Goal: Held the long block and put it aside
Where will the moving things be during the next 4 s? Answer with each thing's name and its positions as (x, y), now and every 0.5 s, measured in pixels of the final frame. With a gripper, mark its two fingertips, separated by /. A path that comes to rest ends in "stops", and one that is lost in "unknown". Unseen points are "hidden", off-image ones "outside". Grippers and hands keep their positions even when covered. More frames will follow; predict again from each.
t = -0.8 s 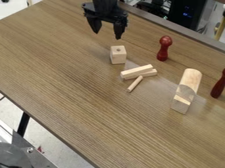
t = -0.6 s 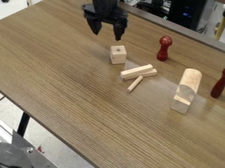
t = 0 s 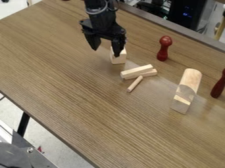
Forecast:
long wooden block: (137, 71) (137, 71) (137, 71) (137, 72) (137, 72) (138, 73) (128, 61) (114, 47) (100, 45)
long wooden block: (141, 74) (141, 74) (141, 74) hidden hidden hidden (124, 58) (115, 50) (107, 42)
thin wooden dowel: (135, 84) (135, 84) (135, 84) (138, 87) (141, 90) (144, 93) stops
black robot gripper: (95, 50)/(117, 57) (105, 58)/(127, 67) (118, 75)/(140, 88) (123, 74)/(141, 85) (128, 73)/(141, 81) (133, 72)/(142, 78) (124, 60)/(133, 65) (110, 47)/(120, 51) (96, 46)/(106, 49)

